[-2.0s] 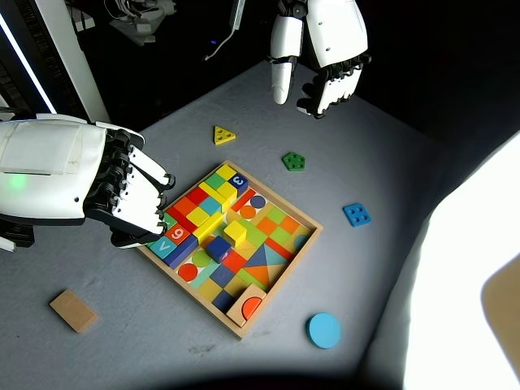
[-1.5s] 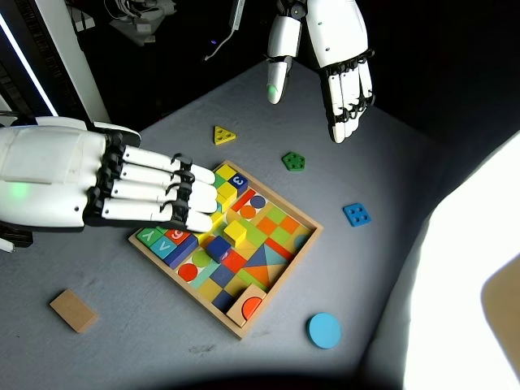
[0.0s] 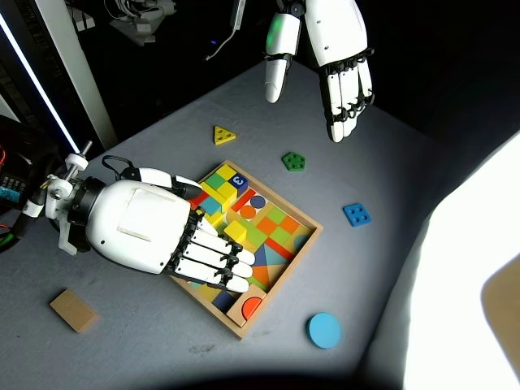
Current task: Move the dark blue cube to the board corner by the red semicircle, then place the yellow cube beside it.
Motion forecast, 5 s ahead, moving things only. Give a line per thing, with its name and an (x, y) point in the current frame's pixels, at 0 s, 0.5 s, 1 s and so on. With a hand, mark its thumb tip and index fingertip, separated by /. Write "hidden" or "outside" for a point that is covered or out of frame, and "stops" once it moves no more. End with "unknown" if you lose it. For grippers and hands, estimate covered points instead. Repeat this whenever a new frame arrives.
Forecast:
left robot hand: (201, 190)/(223, 242) (199, 189)/(220, 241) (200, 191)/(220, 242) (203, 207)/(222, 255) (205, 223)/(225, 273) (205, 235)/(226, 286) (207, 241)/(226, 293) (214, 238)/(232, 293) (222, 209)/(244, 262) (221, 174)/(244, 220) (217, 171)/(238, 218)
right robot hand: (271, 102)/(336, 141) (275, 102)/(337, 141) (277, 102)/(338, 141) (278, 102)/(338, 141) (279, 102)/(339, 140) (279, 102)/(340, 140) (279, 102)/(341, 141) stops

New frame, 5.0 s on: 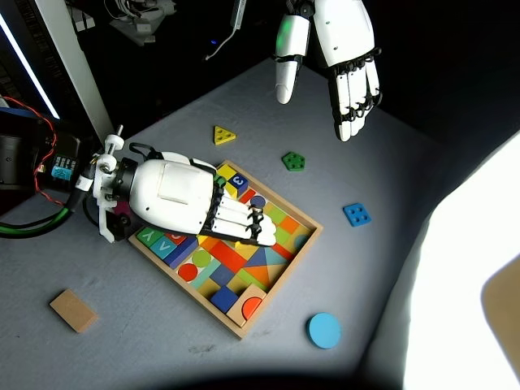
left robot hand: (217, 171)/(238, 218) (216, 173)/(236, 221) (214, 176)/(235, 225) (216, 187)/(237, 235) (219, 198)/(240, 245) (221, 209)/(242, 254) (219, 219)/(240, 268) (219, 223)/(240, 273) (220, 225)/(241, 274) (225, 226)/(245, 277) (234, 222)/(256, 275)

